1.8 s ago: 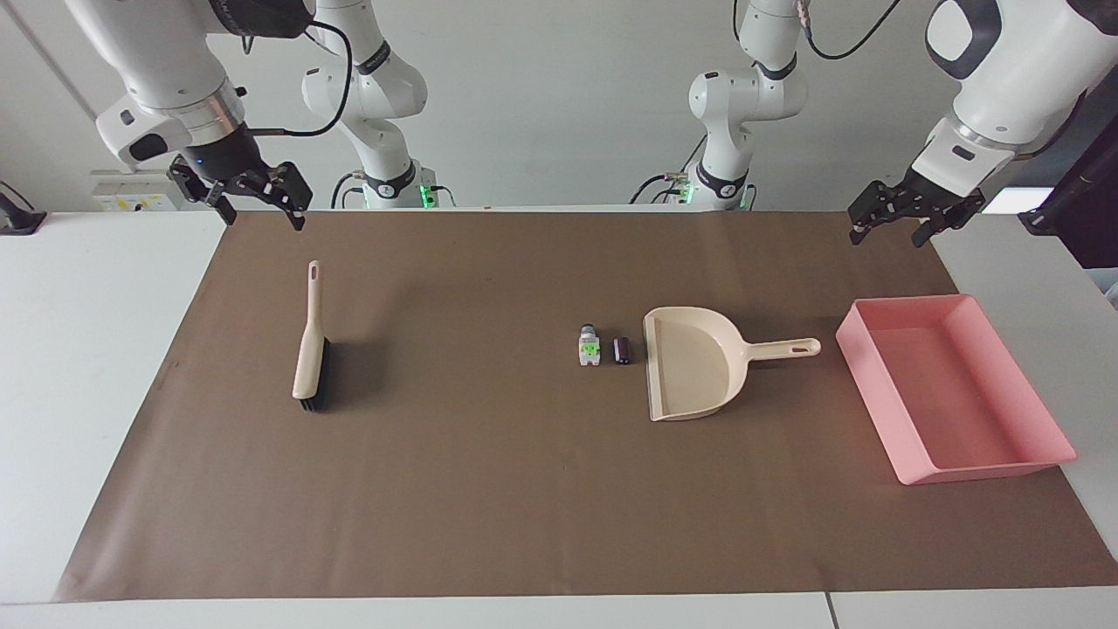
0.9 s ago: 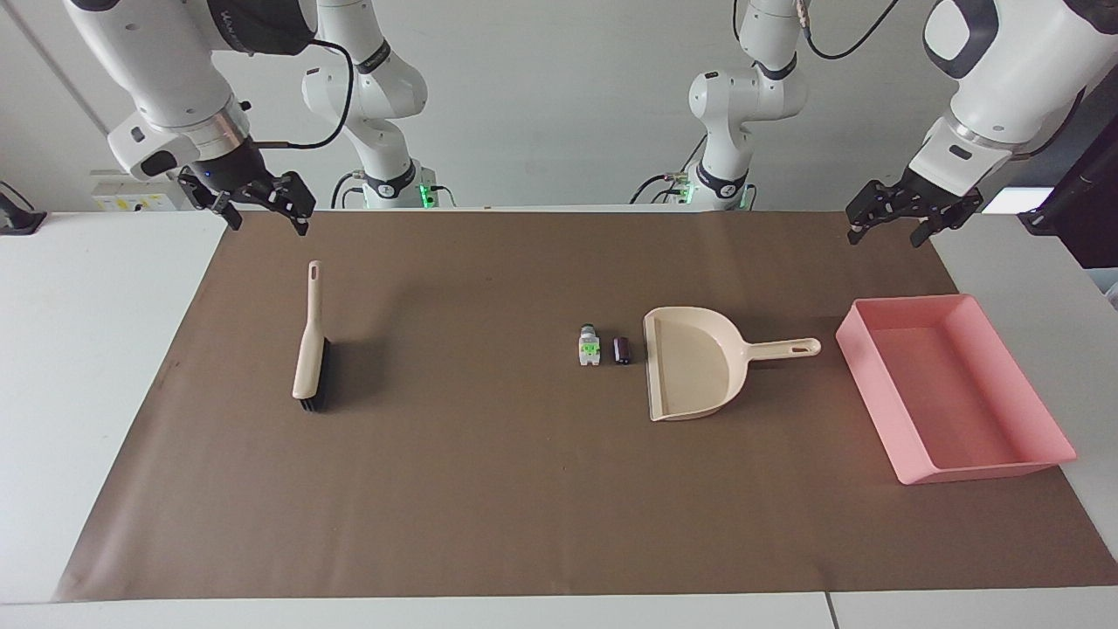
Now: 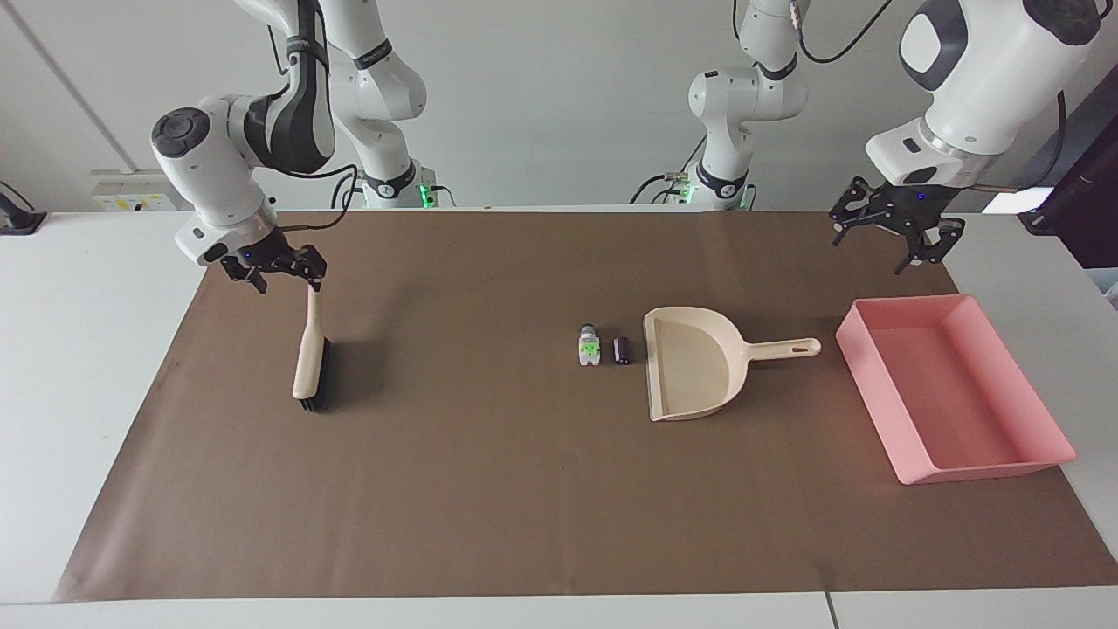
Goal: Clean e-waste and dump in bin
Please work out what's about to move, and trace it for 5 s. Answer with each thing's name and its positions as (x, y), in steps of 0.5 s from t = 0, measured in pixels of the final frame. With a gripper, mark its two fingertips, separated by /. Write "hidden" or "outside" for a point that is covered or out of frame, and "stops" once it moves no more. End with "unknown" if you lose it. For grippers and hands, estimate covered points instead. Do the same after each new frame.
beige hand brush: (311, 346) (311, 346) (311, 346) (312, 345) (331, 343) (404, 330) (483, 312) (526, 312) (564, 316) (613, 314) (664, 305)
white and green electronic switch: (589, 346) (589, 346) (589, 346) (589, 346) (589, 346) (589, 346) (589, 346) (589, 346) (592, 346) (631, 348) (680, 348)
black capacitor: (622, 351) (622, 351) (622, 351) (622, 351) (622, 351) (622, 351) (622, 351) (622, 351) (624, 351) (648, 349) (712, 356)
robot's left gripper: (843, 243)/(899, 269) (821, 278)/(860, 316) (793, 316)/(821, 356) (781, 330)/(803, 368) (763, 331)/(781, 367) (760, 333)/(776, 367) (761, 345)/(768, 358) (779, 335)/(784, 349) (755, 334)/(759, 348) stops
robot's right gripper: (265, 291)/(315, 289) (284, 306)/(331, 301) (291, 307)/(333, 302) (309, 308)/(322, 306) (314, 301)/(327, 299) (406, 285)/(419, 285) (494, 267)/(506, 268) (532, 269)/(544, 270) (560, 276)/(572, 278) (613, 275)/(625, 274) (667, 264)/(679, 262)

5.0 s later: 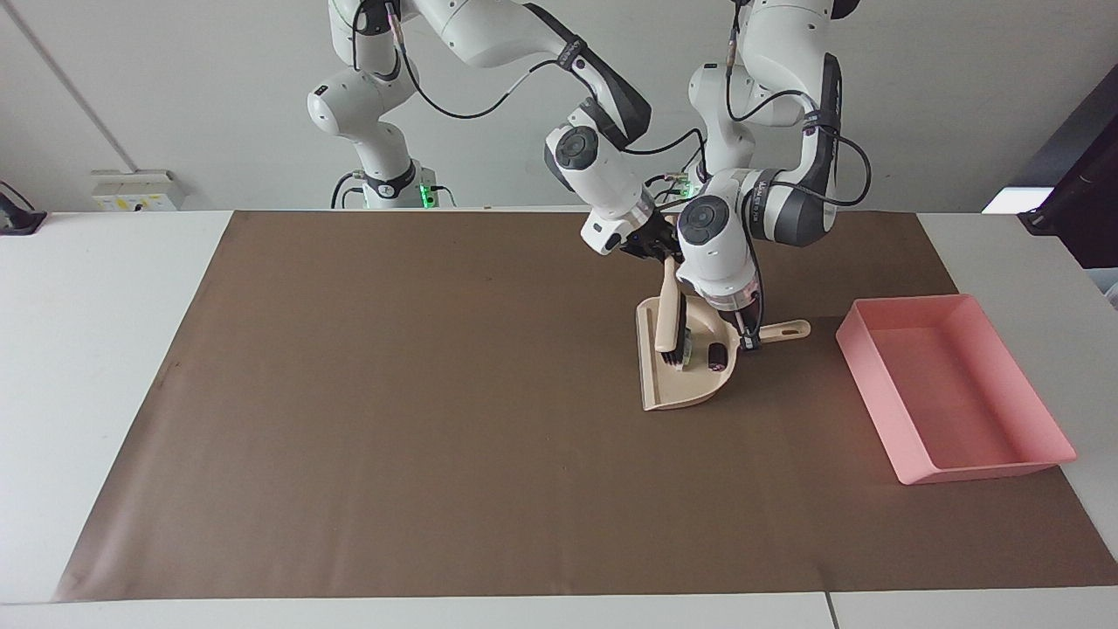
beige hand brush: (669, 304) (638, 287) (522, 298) (399, 327) (324, 349) (303, 354) stops
beige dustpan: (697, 349) (697, 350) (698, 351) (696, 350) (752, 347) (840, 337) (927, 327) (984, 330) (1006, 341) (1001, 354) (1030, 349)
white and green electronic switch: (685, 348) (683, 350) (683, 351) (682, 349) (738, 345) (829, 335) (918, 325) (966, 328) (961, 341) hidden hidden
black capacitor: (718, 356) (699, 355) (700, 356) (715, 356) (778, 355) (869, 346) (959, 335) (1007, 333) (966, 351) (900, 386) (900, 385)
robot's left gripper: (755, 334)/(758, 348) (755, 334)/(758, 348) (757, 335)/(760, 349) (756, 333)/(761, 347) (810, 328)/(817, 343) (917, 316)/(927, 331) (1006, 302)/(1018, 317) (1074, 291)/(1087, 307) (1092, 294)/(1106, 309) (1088, 301)/(1102, 316) outside
robot's right gripper: (668, 263)/(680, 261) (634, 243)/(646, 241) (530, 246)/(543, 247) (395, 273)/(410, 275) (319, 303)/(332, 303) (302, 309)/(316, 309) (299, 311)/(312, 311) (299, 311)/(312, 310) (300, 313)/(315, 312) (288, 312)/(323, 311) (237, 308)/(293, 308)

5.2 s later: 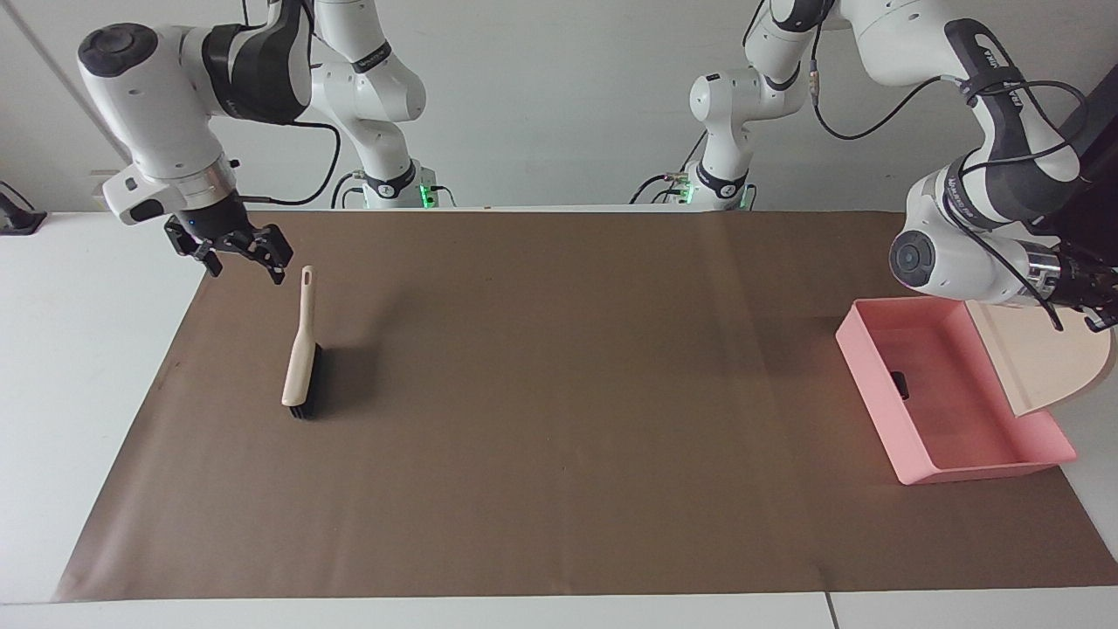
beige dustpan: (1046, 346) (1061, 340) (985, 336) (866, 336) (747, 342) (684, 337) (664, 335) stops
robot's left gripper: outside outside (1094, 270)/(1105, 289) (941, 309)/(947, 326) (813, 329)/(815, 345) (746, 324)/(748, 338) (721, 324)/(724, 337) (740, 311)/(752, 337) (786, 297)/(832, 318) (855, 282)/(914, 292) (864, 267)/(919, 265)
robot's right gripper: (220, 279)/(279, 286) (208, 206)/(269, 216) (213, 216)/(274, 226) (220, 215)/(282, 224) stops

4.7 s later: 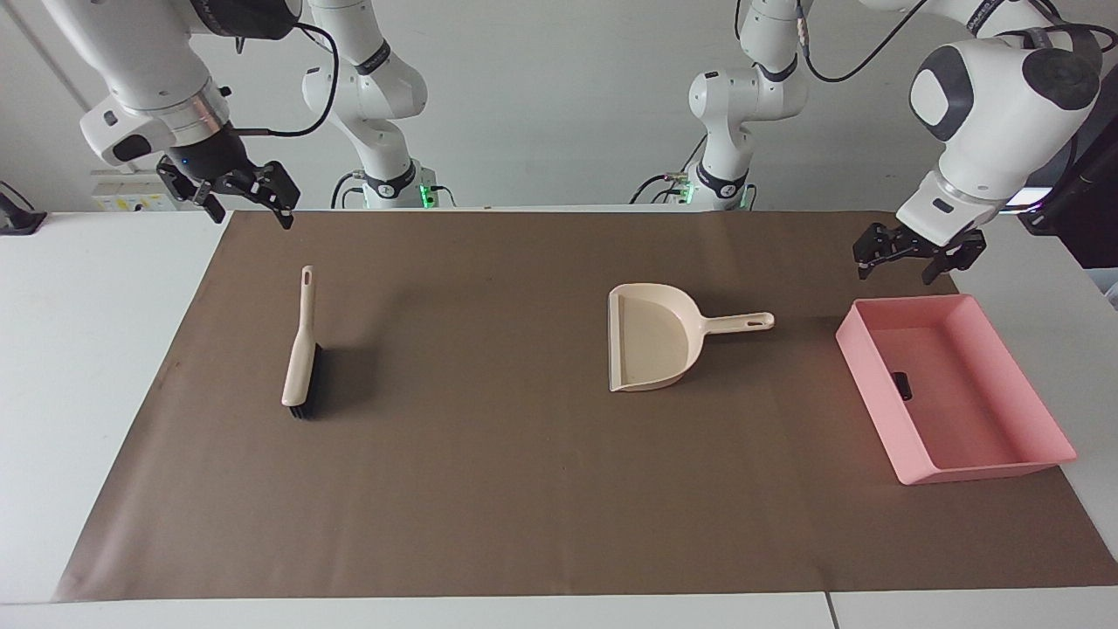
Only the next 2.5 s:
robot's left gripper: (868, 273)/(929, 277) (871, 256)/(925, 254) (872, 251)/(925, 249) (870, 245)/(921, 237) (877, 241)/(930, 232) (867, 244)/(921, 235)

